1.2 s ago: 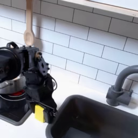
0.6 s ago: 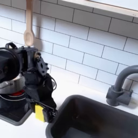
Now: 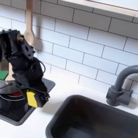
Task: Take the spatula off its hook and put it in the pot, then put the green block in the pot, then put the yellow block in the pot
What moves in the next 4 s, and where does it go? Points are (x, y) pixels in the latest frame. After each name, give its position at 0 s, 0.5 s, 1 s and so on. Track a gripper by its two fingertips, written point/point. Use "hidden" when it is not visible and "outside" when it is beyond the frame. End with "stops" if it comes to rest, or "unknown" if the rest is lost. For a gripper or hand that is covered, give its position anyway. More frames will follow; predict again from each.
yellow pentagonal block: (33, 99) (27, 81) (20, 67) (16, 67) (13, 69) (9, 73) (7, 76) (8, 77) (8, 77)
steel pot: (10, 76) (10, 76) (10, 76) (10, 76) (10, 76) (10, 76) (11, 76) (12, 77) (12, 77)
black robot gripper: (27, 100)/(41, 107) (21, 83)/(34, 89) (14, 69)/(28, 74) (10, 69)/(24, 74) (7, 71)/(21, 75) (3, 73)/(19, 78) (2, 71)/(20, 77) (4, 62)/(22, 68) (4, 60)/(19, 66)

